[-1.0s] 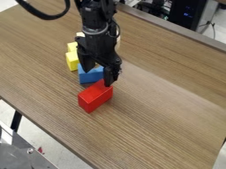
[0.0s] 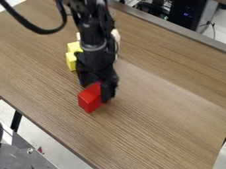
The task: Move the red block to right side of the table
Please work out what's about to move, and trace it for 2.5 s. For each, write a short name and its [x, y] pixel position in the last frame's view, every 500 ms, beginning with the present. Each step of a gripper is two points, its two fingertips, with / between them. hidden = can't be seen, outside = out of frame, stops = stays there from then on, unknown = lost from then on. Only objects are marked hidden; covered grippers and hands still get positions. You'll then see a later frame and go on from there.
red rectangular block: [95, 96] [97, 97] [128, 73] [165, 65] [181, 69] [177, 77]
black robot gripper: [84, 87]/[104, 102] [89, 95]/[105, 106] [120, 73]/[137, 83] [156, 66]/[174, 74] [172, 72]/[190, 78] [165, 79]/[184, 87]

